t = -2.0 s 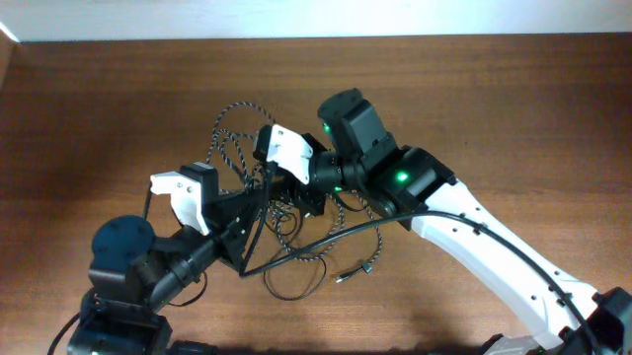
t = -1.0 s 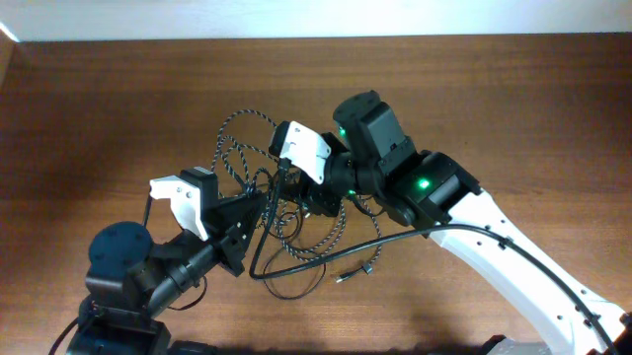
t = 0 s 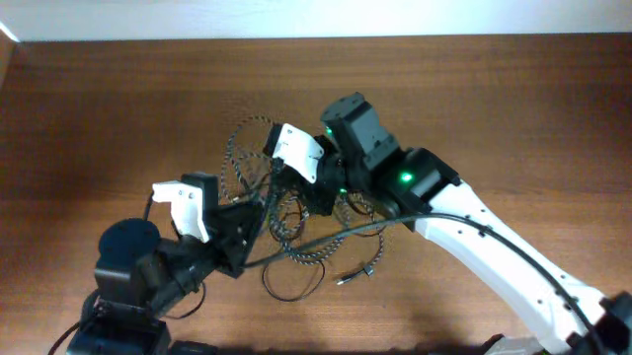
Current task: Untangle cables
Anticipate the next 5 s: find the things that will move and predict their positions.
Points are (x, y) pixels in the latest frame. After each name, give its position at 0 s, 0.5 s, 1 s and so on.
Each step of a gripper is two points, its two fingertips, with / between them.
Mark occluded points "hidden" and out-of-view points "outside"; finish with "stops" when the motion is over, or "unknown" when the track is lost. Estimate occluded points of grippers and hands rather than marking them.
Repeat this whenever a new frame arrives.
black-and-white braided cable: (292, 200) (319, 214) (336, 222) (340, 231) (281, 235) (186, 205) (192, 177) (190, 182) (191, 187) (202, 197) (215, 209)
long black USB cable: (293, 248) (294, 240) (294, 235) (298, 236) (337, 213) (375, 192) (336, 197) (279, 237) (284, 239) (283, 244) (281, 248)
thin black cable: (294, 209) (309, 205) (318, 202) (322, 205) (281, 220) (225, 227) (199, 187) (200, 192) (206, 188) (390, 161) (617, 128)
robot's left gripper: (255, 202)/(262, 204) (224, 216)/(272, 221) (238, 228)/(277, 213) (301, 210)/(305, 186) (212, 204)/(213, 203) (116, 195)/(118, 194) (117, 118)/(120, 116) (122, 125)/(125, 124) (117, 141)/(119, 138) (125, 164)/(126, 161) (118, 175)/(120, 172)
robot's right gripper: (278, 177)/(278, 177) (329, 135)/(330, 135) (329, 135)/(330, 135) (330, 133)/(330, 133) (520, 69)/(520, 69) outside outside (436, 109)/(460, 115) (269, 211)/(278, 186) (351, 115)/(352, 115) outside

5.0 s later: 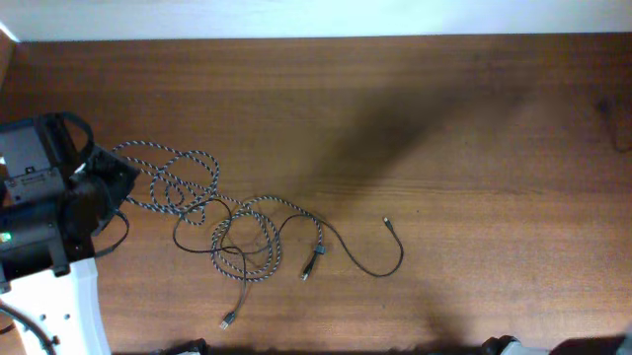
black-and-white braided cable: (215, 209) (216, 211) (217, 212) (218, 213) (219, 215) (224, 199) (229, 179) (229, 180) (252, 217) (240, 217) (234, 220)
long black USB cable: (281, 248) (282, 249) (282, 250) (283, 251) (283, 252) (286, 243) (288, 231) (288, 231) (304, 248) (288, 248) (292, 248)
thin black cable: (617, 128) hidden hidden hidden (617, 202) stops
robot's left gripper: (118, 175)/(120, 172) (120, 179)/(122, 176) (122, 184)/(123, 181) (124, 189)/(125, 187) (125, 191)/(126, 189) (125, 192)/(126, 189) (166, 132)/(168, 130) (170, 132)/(171, 130) (181, 190)/(181, 187) (142, 212)/(143, 209) (152, 202)/(152, 199)
robot's right gripper: outside outside outside outside outside (490, 31)/(530, 53) (312, 170)/(345, 161) (264, 205)/(281, 199) (234, 216)/(252, 211) (438, 97)/(438, 97) (409, 134)/(417, 139)

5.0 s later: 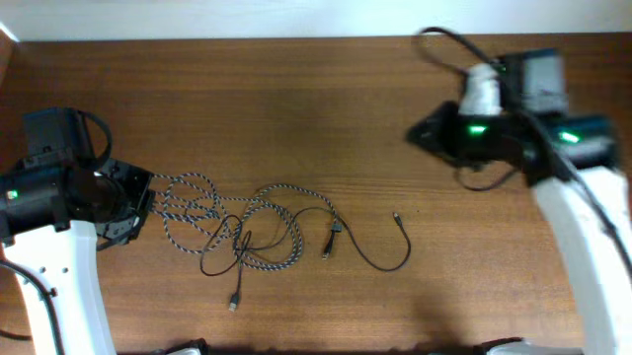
black-and-white braided cable: (234, 220) (234, 224) (234, 223) (234, 223) (234, 223) (233, 223) (243, 219) (271, 211) (298, 202) stops
long black USB cable: (292, 248) (291, 251) (291, 251) (291, 251) (291, 251) (294, 249) (319, 217) (377, 143) (434, 69) (449, 59) hidden
robot's left gripper: (152, 202)/(152, 199) (154, 202)/(156, 196) (155, 201)/(156, 198) (155, 201)/(156, 198) (155, 201)/(156, 198) (156, 203)/(157, 200) (156, 204)/(158, 201) (224, 159)/(226, 157) (283, 180)/(285, 180) stops
robot's right gripper: (409, 134)/(417, 139) (225, 226)/(243, 225) (228, 237)/(229, 237) (227, 236)/(227, 237) (202, 237)/(217, 237) (202, 240)/(213, 241) (260, 187)/(261, 187) (364, 90)/(364, 90) outside outside outside

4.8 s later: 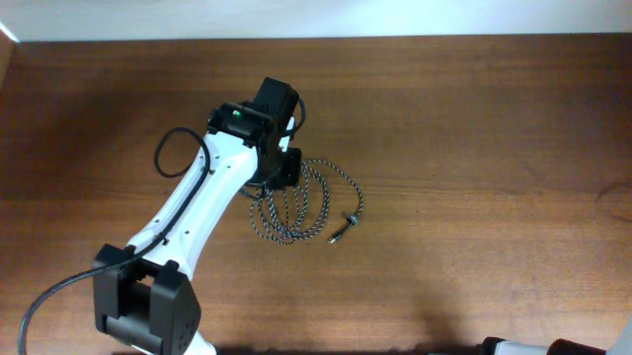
black-and-white braided cable: (297, 202) (297, 202) (299, 198) (300, 197) (303, 191) (328, 174) (371, 150) (414, 126) (434, 114) stops
long black USB cable: hidden hidden (598, 138) (515, 168) (509, 172) stops
robot's left gripper: (282, 180)/(284, 180) (282, 179)/(285, 180) (285, 173)/(287, 173) (286, 171)/(288, 171) (285, 171)/(288, 171) outside (450, 43)/(452, 43) (385, 37)/(421, 53) (155, 38)/(239, 63) outside outside/(88, 232)
robot's right gripper: outside outside (622, 101)/outside outside outside outside outside outside (630, 233)/outside (615, 292)/outside outside

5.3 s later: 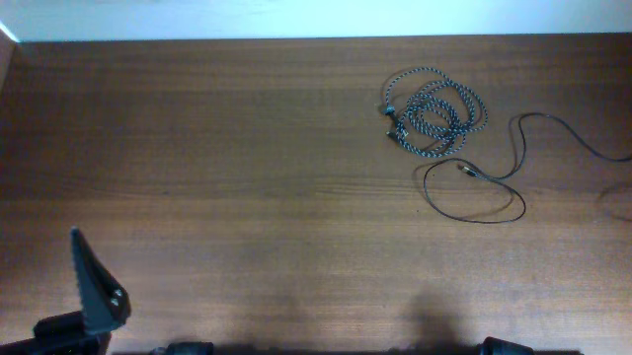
robot's left gripper: outside/(75, 224) (8, 340)/(142, 328) (54, 277)/(166, 274) (60, 271)/(169, 270) (64, 267)/(171, 266) (79, 251)/(179, 253) (137, 195)/(200, 193) (170, 211)/(222, 207) (175, 221)/(225, 215) (170, 217)/(221, 212) (170, 220)/(221, 215)
robot's right gripper: outside outside (516, 212)/(573, 210) (498, 206)/(540, 222) stops

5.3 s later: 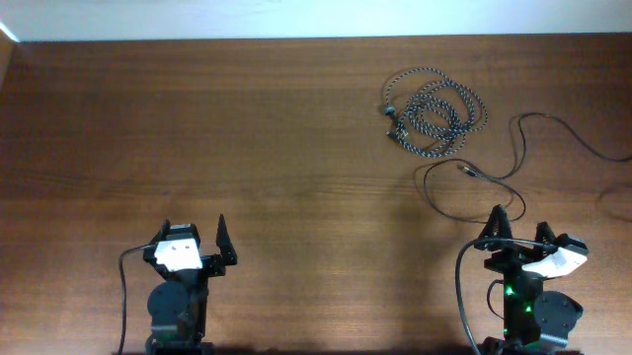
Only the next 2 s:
robot's right gripper: (498, 207)/(541, 223) (498, 207)/(541, 223) (498, 207)/(541, 223) (463, 213)/(518, 211) (463, 213)/(518, 211)

